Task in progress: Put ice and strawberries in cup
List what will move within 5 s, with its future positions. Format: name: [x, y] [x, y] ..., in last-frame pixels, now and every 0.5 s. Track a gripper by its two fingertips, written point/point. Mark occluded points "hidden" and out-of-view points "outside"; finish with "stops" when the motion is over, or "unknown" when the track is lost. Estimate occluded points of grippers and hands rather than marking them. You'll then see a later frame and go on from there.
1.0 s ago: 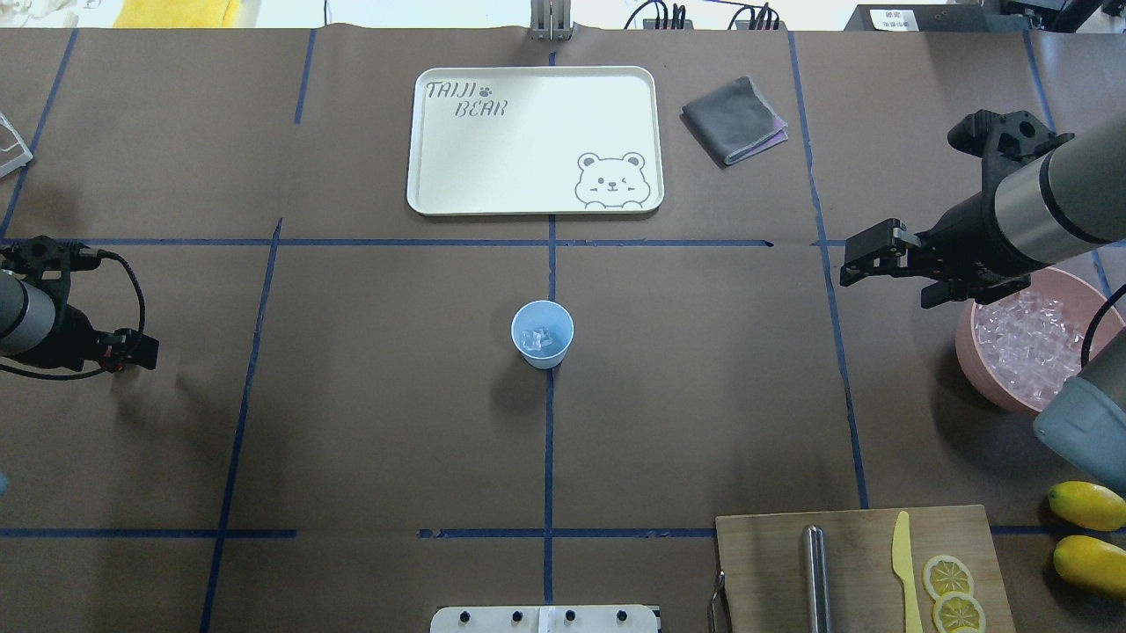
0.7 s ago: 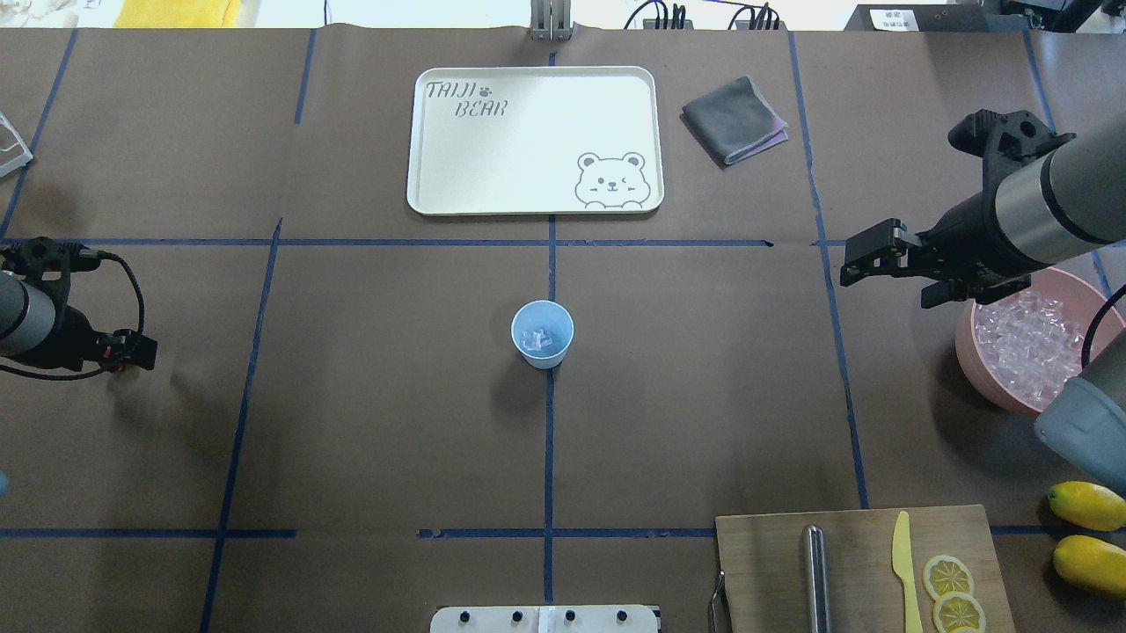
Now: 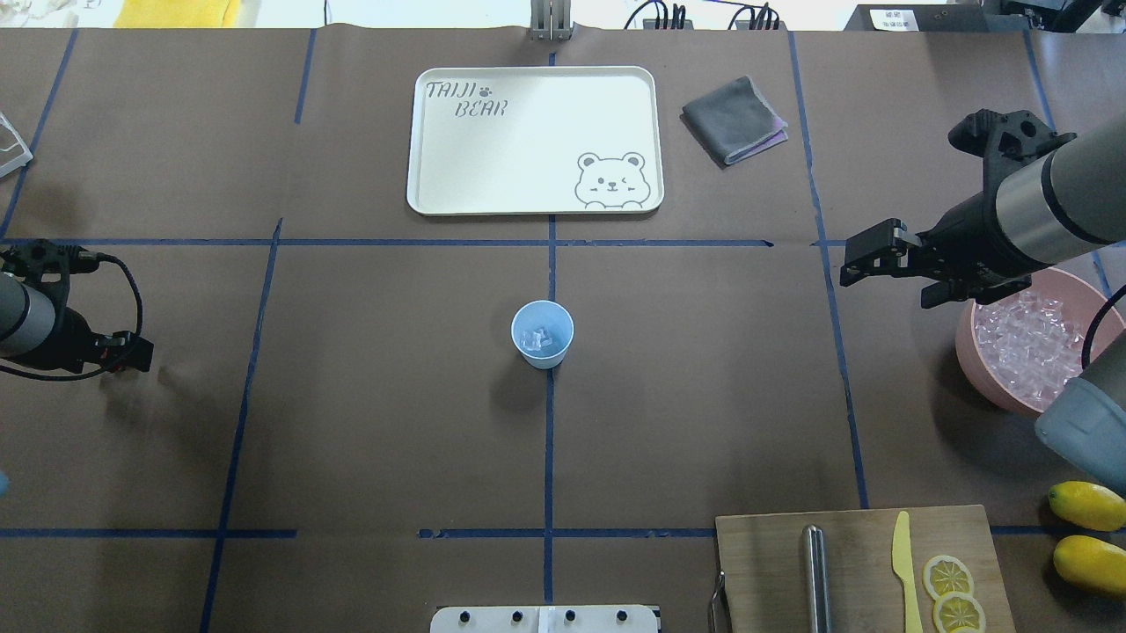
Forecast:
red strawberry: hidden hidden hidden hidden hidden [488, 294] [526, 306] [534, 316] [541, 323] [548, 331] [551, 334]
robot's left gripper: [85, 367]/[147, 368] [98, 369]/[137, 369] [107, 367]/[129, 367] [152, 345]/[174, 344] [357, 309]/[381, 306] [484, 314]/[508, 311] [519, 323]/[542, 321] [521, 332]/[547, 330] [502, 334]/[564, 330] [411, 300]/[473, 300] [143, 266]/[205, 286]
robot's right gripper: [844, 278]/[919, 298] [844, 278]/[919, 298] [845, 278]/[919, 298] [852, 277]/[927, 297] [929, 280]/[1006, 292] [996, 281]/[1074, 288] [1003, 282]/[1081, 289] [1003, 283]/[1080, 289] [1002, 284]/[1079, 291] [1044, 262]/[1121, 269] outside

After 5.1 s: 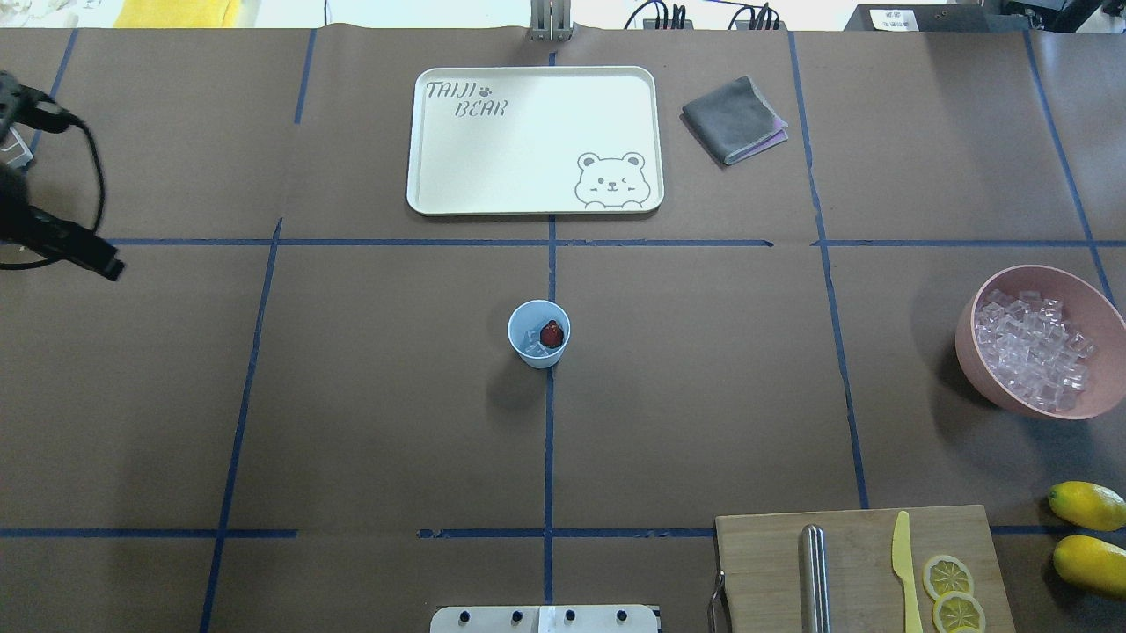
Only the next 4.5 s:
robot's left gripper: [62, 257]/[123, 280] outside outside outside outside outside outside outside outside outside

